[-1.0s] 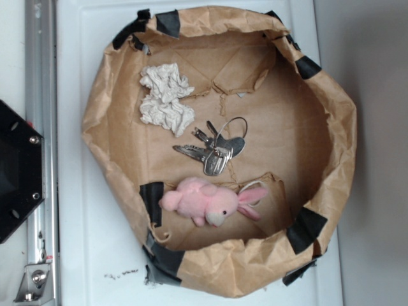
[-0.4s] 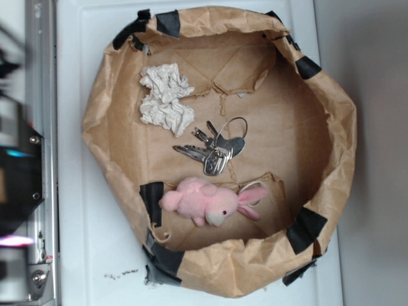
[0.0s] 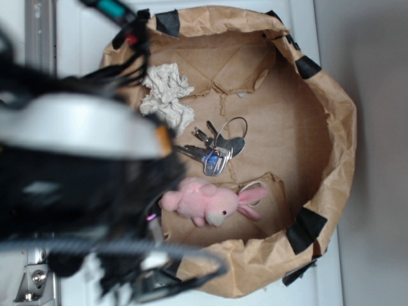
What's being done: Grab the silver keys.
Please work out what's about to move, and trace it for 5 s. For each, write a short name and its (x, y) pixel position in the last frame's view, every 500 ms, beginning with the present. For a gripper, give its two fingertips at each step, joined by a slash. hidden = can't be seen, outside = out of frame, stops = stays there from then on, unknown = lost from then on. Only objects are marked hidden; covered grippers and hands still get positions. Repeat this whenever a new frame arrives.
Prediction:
robot's right gripper: (117, 132)/(141, 219) (168, 76)/(218, 127) (171, 62)/(220, 110) (171, 62)/(221, 110) (168, 77)/(208, 117) (236, 89)/(279, 124) (229, 89)/(257, 114) (218, 97)/(228, 108) (205, 90)/(217, 106) (198, 77)/(222, 112) (193, 73)/(221, 119)

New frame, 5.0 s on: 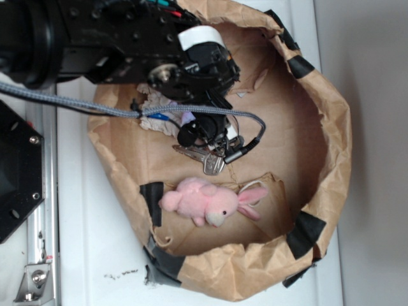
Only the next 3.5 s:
silver keys: (213, 147) (213, 147) (213, 147) (214, 149) (214, 148) (208, 142) (221, 124) hidden
crumpled white paper: (164, 106) (162, 110) (159, 113) (159, 113) (159, 113) (159, 111) stops
robot's right gripper: (193, 73)/(221, 119) (196, 83)/(222, 129) (204, 93)/(231, 137) (210, 101)/(232, 134) (216, 111)/(226, 127) (212, 114)/(219, 126) (204, 101)/(214, 114) (191, 91)/(201, 105)

